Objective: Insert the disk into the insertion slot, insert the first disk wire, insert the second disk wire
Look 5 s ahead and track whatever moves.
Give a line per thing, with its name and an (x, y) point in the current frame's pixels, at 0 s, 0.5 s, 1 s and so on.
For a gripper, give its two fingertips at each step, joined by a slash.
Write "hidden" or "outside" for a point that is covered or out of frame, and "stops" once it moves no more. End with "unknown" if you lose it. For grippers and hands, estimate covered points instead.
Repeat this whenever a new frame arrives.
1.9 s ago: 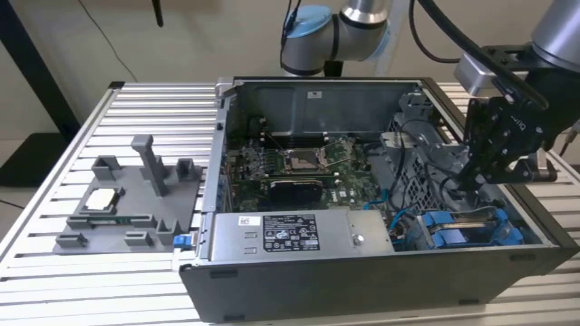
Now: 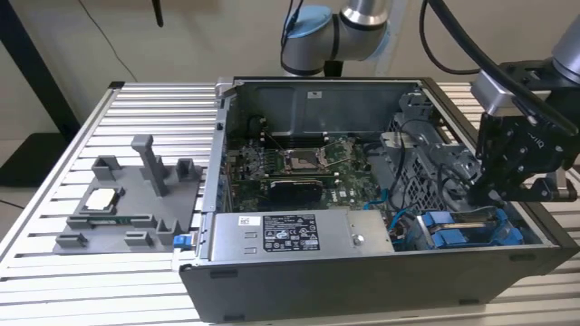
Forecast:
gripper: (479, 196)/(482, 202) (482, 202)/(485, 208) (482, 203)/(486, 210) (482, 204)/(486, 210) (482, 204)/(486, 210) (482, 204)/(485, 211) (484, 206)/(487, 213) (481, 204)/(485, 211) stops

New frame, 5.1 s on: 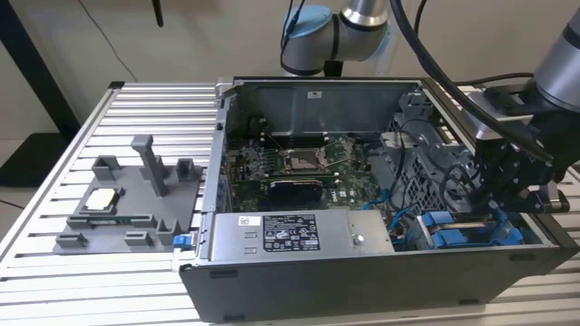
black disk cable: (458, 182) (458, 182) (458, 183) (458, 183) (458, 184) (459, 184) (463, 183) (465, 183) (468, 181) (470, 179) (472, 177)
gripper: (480, 204)/(484, 210) (481, 205)/(484, 210) (480, 205)/(483, 211) (477, 207)/(481, 213) (476, 207)/(480, 214) (480, 199)/(487, 209) (485, 192)/(492, 203) (489, 186)/(497, 197) (493, 182)/(500, 193) stops

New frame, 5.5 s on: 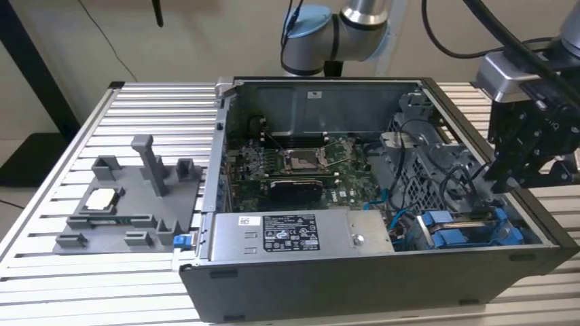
gripper: (493, 179)/(501, 190) (493, 175)/(500, 186) (491, 172)/(498, 182) (491, 171)/(498, 182) (490, 170)/(497, 180) (491, 169)/(498, 178) (495, 167)/(502, 177) (497, 165)/(504, 174) (497, 162)/(504, 172) (502, 162)/(509, 172) (506, 162)/(513, 171)

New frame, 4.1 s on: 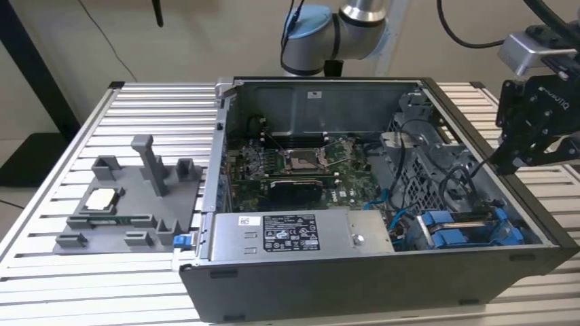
black disk cable: (477, 169) (478, 168) (478, 167) (478, 167) (478, 167) (476, 166) (473, 163) (471, 161) stops
gripper: (497, 162)/(505, 172) (504, 162)/(511, 171) (506, 162)/(513, 171) (504, 163)/(511, 172) (502, 163)/(509, 172) (500, 160)/(506, 170) (496, 155)/(502, 165) (497, 157)/(500, 162) stops

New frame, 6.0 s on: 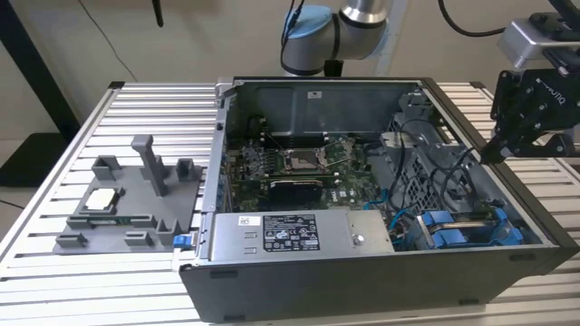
black disk cable: (461, 158) (451, 159) (447, 161) (441, 163) (441, 163) (441, 164) (441, 164) (441, 166) (441, 169) stops
gripper: (492, 156)/(494, 160) (481, 157)/(483, 160) (471, 159)/(474, 162) (465, 161)/(467, 165) (465, 161)/(467, 165) (465, 161)/(467, 164) (465, 162)/(467, 166) (465, 165)/(468, 169) (465, 168)/(468, 172) (466, 173)/(468, 177) (466, 176)/(468, 180)

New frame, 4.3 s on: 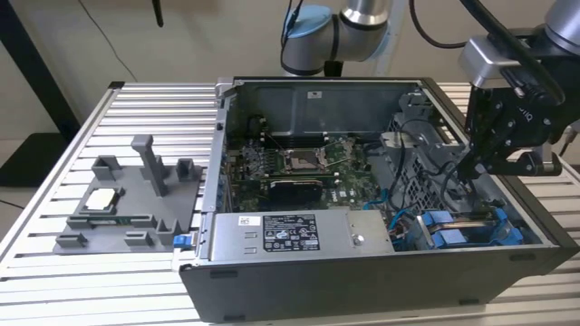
black disk cable: (441, 170) (441, 172) (441, 174) (442, 175) (442, 175) (443, 175) (445, 177) (446, 178) (447, 179) stops
gripper: (466, 171)/(468, 175) (466, 175)/(468, 179) (466, 176)/(468, 180) (466, 177)/(468, 181) (466, 177)/(468, 181) (466, 180)/(469, 184) (469, 182)/(471, 186) (469, 187)/(472, 191) (470, 193)/(472, 197) (471, 197)/(473, 201) (470, 199)/(472, 203)

